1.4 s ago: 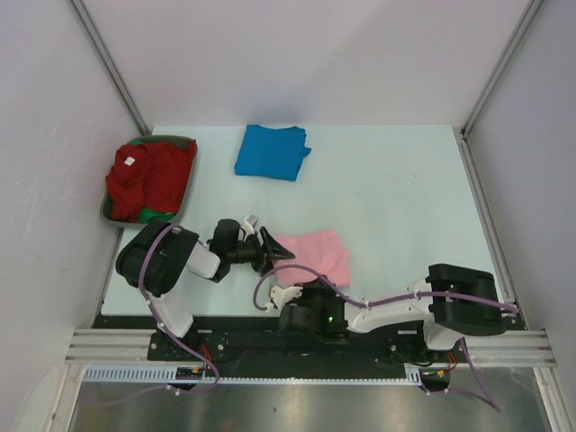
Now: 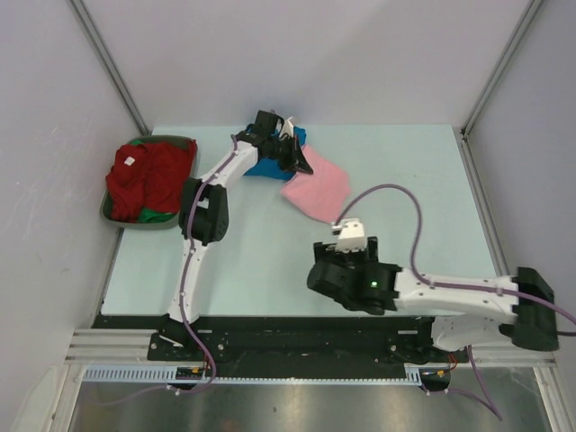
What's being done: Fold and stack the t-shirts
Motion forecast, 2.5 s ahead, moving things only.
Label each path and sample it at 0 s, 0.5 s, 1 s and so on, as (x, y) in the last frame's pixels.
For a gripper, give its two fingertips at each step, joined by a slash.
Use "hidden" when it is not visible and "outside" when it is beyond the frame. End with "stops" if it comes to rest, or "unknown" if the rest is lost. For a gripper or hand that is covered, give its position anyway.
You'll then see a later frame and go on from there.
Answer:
pink folded t-shirt: (317, 185) (302, 167) (288, 152) (279, 150) (272, 152) (267, 154)
robot's left gripper: (311, 172)/(311, 172) (294, 159)/(294, 159) (281, 135)/(281, 135) (261, 143)/(261, 143) (241, 146)/(252, 134) (211, 179)/(232, 164)
robot's right gripper: (326, 255)/(361, 251) (399, 206)/(427, 225) (361, 216)/(391, 226) (349, 218)/(379, 225) (342, 220)/(373, 226) (347, 223)/(378, 230)

